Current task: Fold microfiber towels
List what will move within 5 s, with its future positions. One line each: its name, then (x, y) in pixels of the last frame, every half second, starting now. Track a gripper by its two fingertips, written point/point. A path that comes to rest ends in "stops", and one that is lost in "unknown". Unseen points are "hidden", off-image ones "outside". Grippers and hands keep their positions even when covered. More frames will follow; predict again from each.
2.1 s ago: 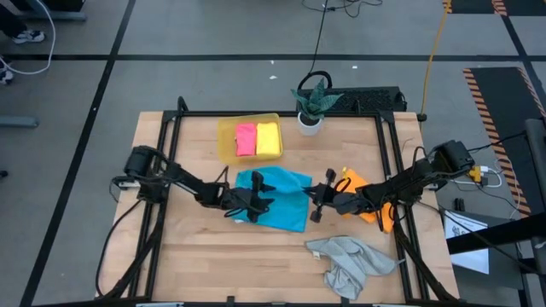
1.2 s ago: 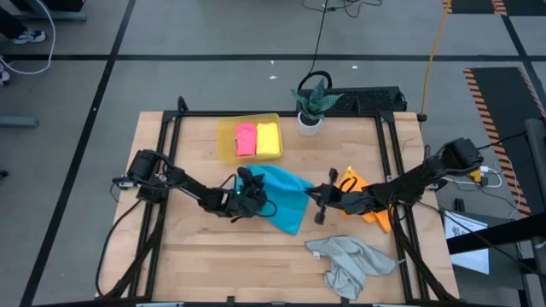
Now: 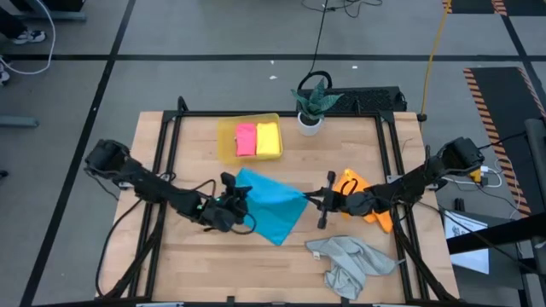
blue microfiber towel: (267, 206) (268, 212) (288, 241) (275, 217) (267, 205) (267, 211) (268, 212) (269, 203) (269, 207) (270, 212) (270, 213)
robot's left gripper: (253, 187)/(253, 188) (254, 201)/(255, 202) (247, 236)/(247, 237) (245, 176)/(245, 176) (242, 176)/(242, 177) (241, 204)/(241, 205) (244, 206)/(244, 207) (244, 163)/(244, 163) (247, 209)/(247, 209) (246, 226)/(246, 227) (244, 227)/(244, 227)
robot's right gripper: (301, 194)/(301, 194) (302, 201)/(302, 201) (325, 225)/(325, 225) (305, 176)/(305, 176) (301, 180)/(301, 180) (299, 213)/(299, 213) (298, 195)/(298, 195) (303, 159)/(303, 159) (301, 207)/(301, 207) (304, 221)/(304, 221) (303, 227)/(303, 227)

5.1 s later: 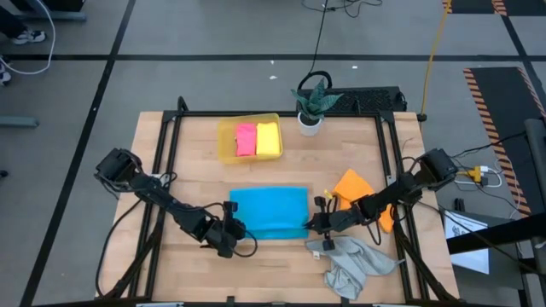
blue microfiber towel: (270, 213) (265, 218) (265, 218) (265, 218) (265, 218) (265, 218) (263, 218) (261, 218) (259, 218) stops
robot's left gripper: (244, 228)/(244, 228) (242, 234)/(242, 235) (236, 234)/(235, 244) (237, 234)/(235, 244) (232, 235)/(232, 236) (229, 230)/(227, 237) (229, 233)/(228, 241) (224, 234)/(224, 234) (217, 229)/(217, 229) (217, 225)/(217, 225) (214, 223)/(214, 223)
robot's right gripper: (303, 227)/(303, 227) (303, 236)/(302, 233) (304, 242)/(300, 232) (299, 223)/(299, 214) stops

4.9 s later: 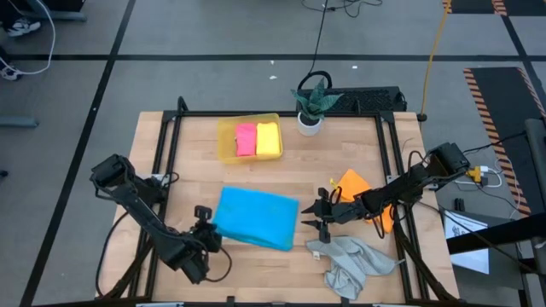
blue microfiber towel: (255, 218) (254, 218) (254, 218) (260, 215) (267, 212) stops
robot's left gripper: (216, 224)/(216, 224) (213, 224)/(213, 224) (207, 217)/(207, 226) (235, 217)/(235, 222) (240, 224)/(240, 226) (259, 224)/(259, 225) (264, 218)/(264, 219) (265, 218)/(265, 218) (271, 227)/(271, 228) (271, 238)/(270, 239) (276, 224)/(272, 234)
robot's right gripper: (301, 222)/(301, 213) (301, 222)/(301, 214) (301, 224)/(301, 216) (286, 213)/(288, 206) (299, 196)/(301, 189) (291, 237)/(290, 228) (288, 233)/(287, 227) (288, 235)/(287, 232) (286, 231)/(286, 230) stops

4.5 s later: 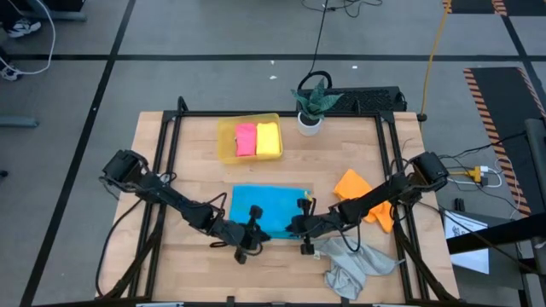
blue microfiber towel: (270, 211) (269, 211) (269, 211) (269, 211) (269, 211) (270, 211) (269, 211) (270, 211) (270, 212) (270, 213) (265, 222)
robot's left gripper: (271, 238)/(270, 239) (276, 224)/(272, 234) (262, 226)/(261, 232) (261, 229)/(260, 233) (271, 224)/(268, 237) (264, 215)/(265, 224) (258, 227)/(259, 232) (265, 233)/(263, 242) (266, 227)/(265, 235) (268, 232)/(268, 236) (263, 244)/(262, 246)
robot's right gripper: (285, 229)/(285, 229) (285, 228)/(285, 228) (285, 228)/(285, 228) (285, 228)/(285, 228) (285, 228)/(285, 228) (285, 228)/(285, 228) (285, 228)/(285, 227) (285, 231)/(285, 224) (288, 245)/(286, 238) (282, 231)/(282, 231) (283, 237)/(282, 237)

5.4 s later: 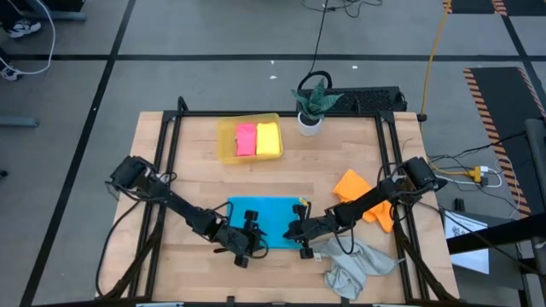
blue microfiber towel: (265, 223) (265, 223) (264, 224) (264, 219) (264, 214) (263, 213) (262, 213) (260, 214) (262, 213) (264, 211) (266, 211)
robot's left gripper: (266, 236)/(264, 247) (265, 242)/(263, 248) (269, 243)/(266, 250) (268, 205)/(269, 215) (266, 197)/(267, 205) (273, 198)/(274, 206) (274, 203)/(275, 211) (249, 213)/(250, 221) (249, 209)/(250, 217) (240, 207)/(242, 215) (251, 210)/(252, 218)
robot's right gripper: (283, 236)/(283, 236) (287, 230)/(287, 230) (288, 225)/(288, 225) (282, 237)/(282, 237) (282, 227)/(282, 227) (278, 227)/(278, 227) (276, 229)/(276, 229) (269, 235)/(269, 235) (266, 231)/(266, 231) (272, 228)/(272, 228) (267, 228)/(267, 228)

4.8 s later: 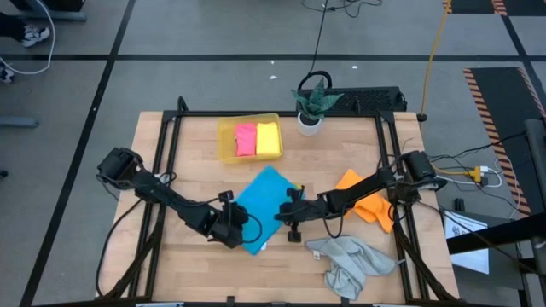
robot's left gripper: (245, 209)/(246, 217) (249, 209)/(251, 217) (248, 211)/(249, 220) (244, 216)/(245, 224) (242, 223)/(243, 231) (246, 233)/(245, 242) (247, 231)/(247, 239) (256, 240)/(254, 249) (254, 249)/(252, 257) (258, 239)/(256, 248) (262, 235)/(261, 244)
robot's right gripper: (275, 219)/(275, 219) (271, 231)/(271, 231) (269, 231)/(269, 231) (281, 228)/(281, 228) (280, 231)/(280, 231) (280, 229)/(280, 229) (286, 247)/(286, 247) (284, 247)/(284, 247) (290, 239)/(290, 239) (287, 241)/(287, 240) (294, 243)/(292, 237)

